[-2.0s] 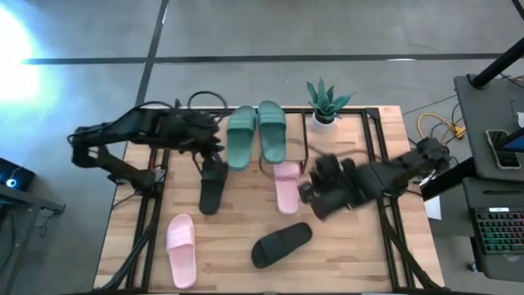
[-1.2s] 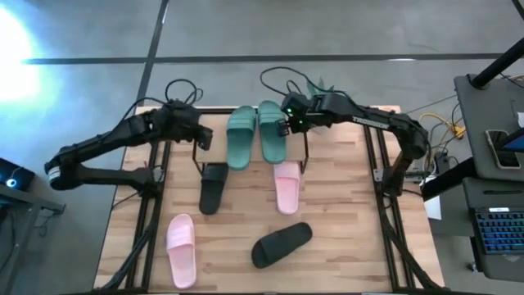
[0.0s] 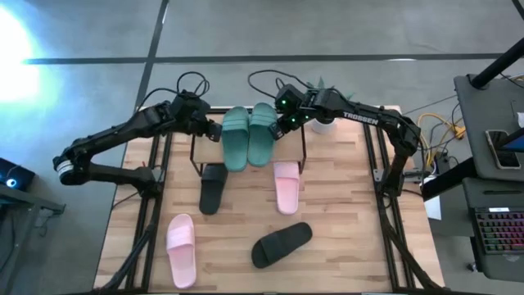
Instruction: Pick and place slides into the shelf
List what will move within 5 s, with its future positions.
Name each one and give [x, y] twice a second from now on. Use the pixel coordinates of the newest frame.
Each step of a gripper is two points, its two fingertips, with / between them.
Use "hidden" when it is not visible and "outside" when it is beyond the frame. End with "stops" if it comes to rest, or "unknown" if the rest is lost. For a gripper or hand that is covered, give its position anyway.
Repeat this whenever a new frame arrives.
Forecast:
robot's left gripper: [218, 127]/[219, 127] [225, 166]/[225, 167] [237, 179]/[237, 179] [238, 172]/[238, 172] [238, 168]/[238, 168] [238, 166]/[239, 167] [222, 146]/[222, 147] [221, 149]/[222, 149] [211, 181]/[211, 182] [197, 192]/[197, 192] [202, 190]/[202, 191]
robot's right gripper: [278, 128]/[278, 128] [290, 118]/[290, 118] [285, 108]/[285, 108] [277, 109]/[277, 109] [277, 111]/[277, 111] [284, 111]/[284, 111] [281, 125]/[281, 125] [283, 119]/[283, 119] [302, 153]/[302, 153] [295, 209]/[299, 204] [289, 247]/[295, 242]

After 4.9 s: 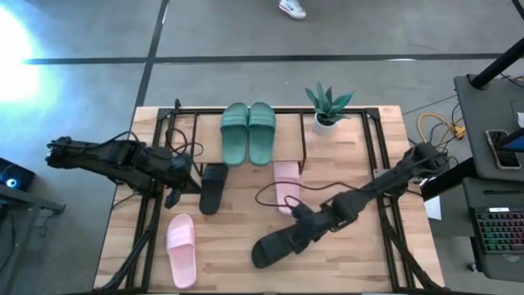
black slide: [282, 245] [282, 245] [278, 246] [261, 242] [257, 221] [254, 217] [252, 214] stops
robot's left gripper: [200, 190]/[200, 191] [208, 192]/[208, 192] [210, 193]/[210, 194] [198, 192]/[198, 193] [187, 184]/[187, 184] [188, 187]/[188, 190] [204, 203]/[204, 205] [217, 221]/[217, 222] [224, 235]/[224, 235] [228, 229]/[228, 229] [232, 212]/[232, 212]
robot's right gripper: [293, 244]/[299, 239] [286, 244]/[291, 241] [275, 253]/[279, 248] [251, 247]/[253, 245] [255, 215]/[255, 215] [245, 210]/[251, 213] [254, 211]/[266, 210] [280, 222]/[280, 222] [277, 214]/[277, 214] [263, 227]/[263, 227] [274, 222]/[274, 222]

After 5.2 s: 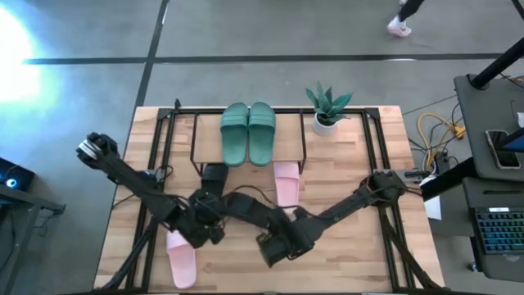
black slide: [253, 212] [252, 212] [252, 210] [251, 209] [251, 210] [251, 211] [248, 210] [246, 209] [246, 210] [245, 208] [243, 204]
robot's left gripper: [226, 214]/[226, 214] [209, 203]/[209, 203] [205, 194]/[205, 194] stops
robot's right gripper: [275, 225]/[275, 225] [281, 239]/[281, 239] [280, 214]/[280, 214] [272, 222]/[272, 222] [252, 226]/[252, 226] [281, 228]/[281, 228] [271, 220]/[271, 220] [265, 214]/[265, 214] [274, 229]/[274, 229] [260, 228]/[260, 228] [250, 222]/[250, 222]

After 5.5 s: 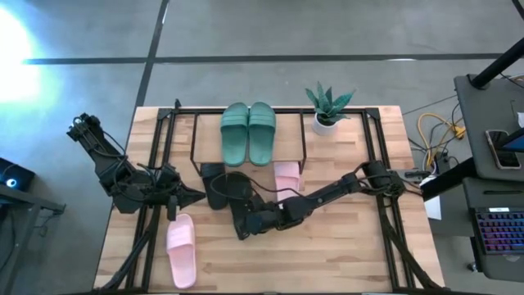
robot's left gripper: [204, 194]/[204, 194] [207, 212]/[207, 212] [207, 207]/[207, 207] [211, 211]/[211, 211] [215, 203]/[215, 203] [218, 201]/[218, 201] [220, 204]/[220, 204] [216, 218]/[216, 218] [212, 211]/[212, 211] stops
robot's right gripper: [242, 220]/[242, 220] [247, 234]/[247, 234] [245, 235]/[245, 235] [245, 237]/[245, 237] [245, 237]/[245, 237] [246, 237]/[246, 237] [247, 236]/[247, 236] [249, 235]/[249, 235] [251, 239]/[251, 239] [246, 227]/[246, 227] [244, 230]/[244, 230]

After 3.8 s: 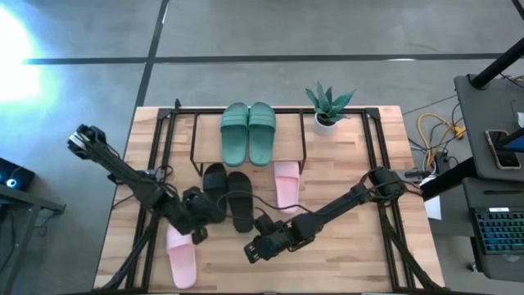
black slide: [241, 202] [240, 197] [239, 193] [238, 190] [238, 190] [238, 190] [238, 190] [239, 190] [240, 190] [242, 190] [246, 187]
robot's left gripper: [214, 219]/[214, 219] [209, 209]/[209, 209] [210, 209]/[210, 209] [209, 209]/[209, 209] [193, 204]/[193, 204] [194, 197]/[194, 197] [198, 192]/[198, 192] [200, 188]/[200, 188] [203, 185]/[203, 185] [204, 190]/[204, 190] [201, 192]/[201, 192]
robot's right gripper: [251, 242]/[251, 242] [250, 232]/[250, 232] [244, 219]/[244, 219] [253, 234]/[253, 234] [257, 228]/[257, 228] [255, 221]/[255, 221] [253, 222]/[253, 222] [248, 218]/[248, 218] [247, 213]/[247, 213] [255, 210]/[255, 210] [261, 195]/[261, 195]

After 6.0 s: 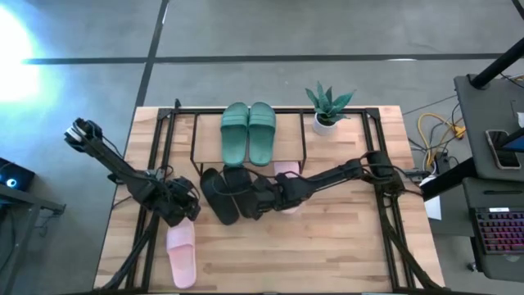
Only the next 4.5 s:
robot's left gripper: [197, 201]/[197, 201] [203, 202]/[203, 202] [204, 191]/[204, 191] [205, 196]/[205, 196] [195, 200]/[195, 200] [195, 200]/[195, 200] [195, 201]/[195, 201] [190, 201]/[190, 201] [190, 202]/[190, 202] [192, 211]/[192, 211]
robot's right gripper: [259, 194]/[259, 194] [261, 194]/[261, 194] [259, 194]/[259, 194] [261, 198]/[261, 198] [266, 201]/[266, 201] [261, 202]/[261, 202] [254, 209]/[254, 209] [250, 210]/[250, 210] [246, 212]/[246, 212] [239, 210]/[239, 210]

